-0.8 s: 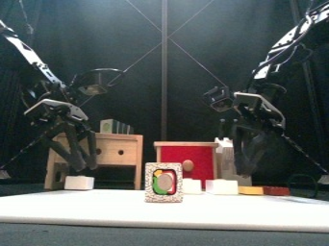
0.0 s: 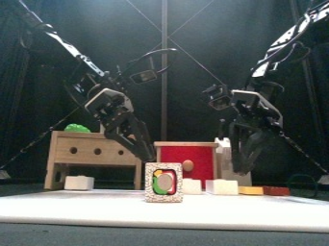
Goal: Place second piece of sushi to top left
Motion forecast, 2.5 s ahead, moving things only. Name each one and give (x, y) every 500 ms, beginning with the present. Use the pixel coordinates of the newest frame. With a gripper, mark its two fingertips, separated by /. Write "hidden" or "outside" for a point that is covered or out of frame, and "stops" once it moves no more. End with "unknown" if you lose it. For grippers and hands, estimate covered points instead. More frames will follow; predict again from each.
left gripper: (147, 163)/(154, 161) (166, 160)/(158, 163) (168, 174)/(159, 175) (166, 179)/(161, 179) (125, 169)/(126, 168) (84, 159)/(91, 157)

